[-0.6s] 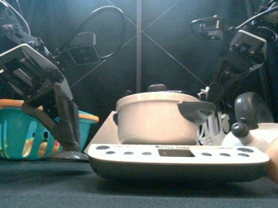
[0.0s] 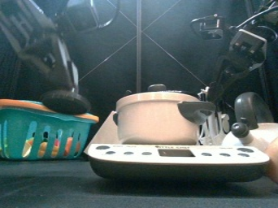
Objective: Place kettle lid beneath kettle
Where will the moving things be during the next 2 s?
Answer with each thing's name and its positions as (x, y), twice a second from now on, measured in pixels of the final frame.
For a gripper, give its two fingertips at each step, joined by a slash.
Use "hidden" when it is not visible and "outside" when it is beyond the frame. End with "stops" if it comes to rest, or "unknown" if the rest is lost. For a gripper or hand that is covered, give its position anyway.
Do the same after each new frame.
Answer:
round gray kettle lid: (66, 102) (137, 46) hidden hidden hidden
left gripper: (64, 95)/(74, 93) (132, 41)/(142, 40) outside outside outside
right gripper: (208, 102)/(213, 103) (207, 94)/(213, 97) (213, 96)/(222, 100) (220, 97)/(230, 103) (223, 98)/(235, 104)

